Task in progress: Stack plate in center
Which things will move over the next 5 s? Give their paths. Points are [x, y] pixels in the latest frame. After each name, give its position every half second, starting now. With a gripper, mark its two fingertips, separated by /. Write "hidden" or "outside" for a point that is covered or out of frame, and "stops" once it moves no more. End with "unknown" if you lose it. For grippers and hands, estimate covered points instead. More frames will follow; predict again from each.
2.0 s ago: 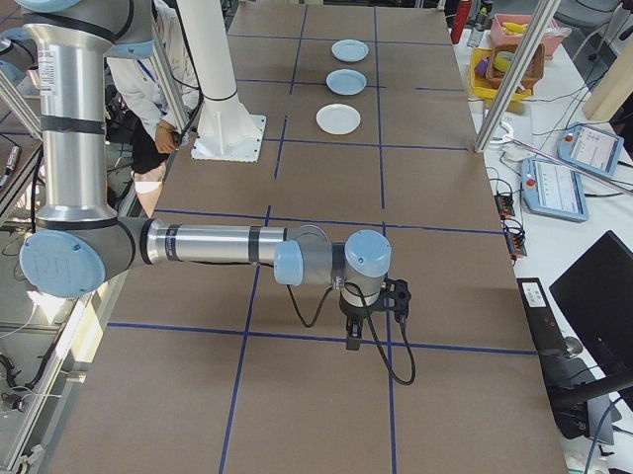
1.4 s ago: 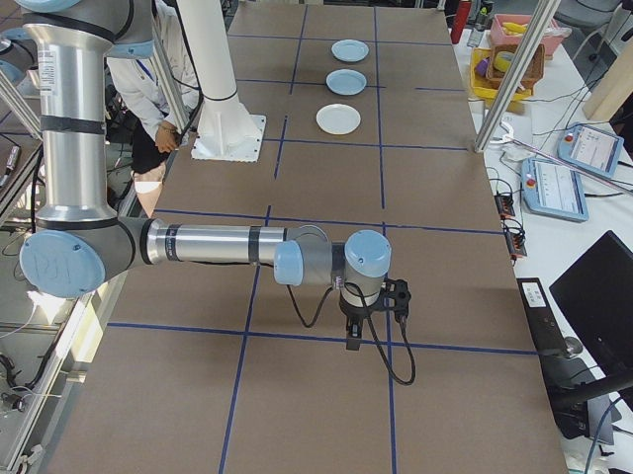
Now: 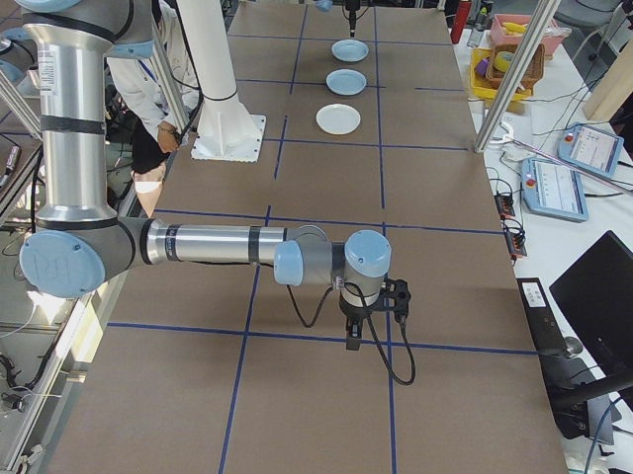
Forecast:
light blue plate: [350, 50] [349, 51] [348, 52] [348, 54] [349, 59] [350, 65] [350, 71] [347, 78] stops
left gripper: [352, 38]/[352, 35] [350, 40]/[350, 37] [348, 43]/[348, 40] [347, 46]/[347, 44] [347, 51]/[347, 49] [346, 56]/[346, 54] [346, 61]/[345, 58] [345, 65]/[343, 62] [344, 64]/[340, 62] [343, 77]/[337, 75] [341, 100]/[334, 98]

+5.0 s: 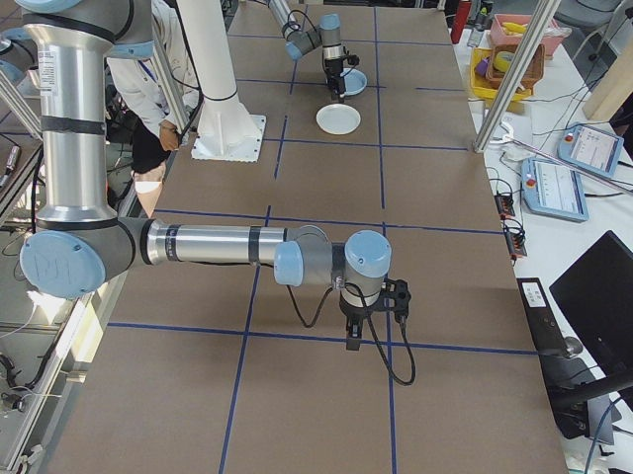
white plate: [338, 118] [337, 119] [337, 119] [338, 110] [341, 93] [344, 78] stops
left gripper: [341, 102]/[334, 100] [336, 105]/[332, 103] [332, 108]/[329, 106] [332, 100]/[331, 98] [336, 83]/[335, 81] [340, 68]/[339, 66] [343, 65]/[342, 64] [346, 62]/[345, 60] [349, 57]/[348, 55] [352, 53]/[351, 50] [354, 50]/[352, 47]

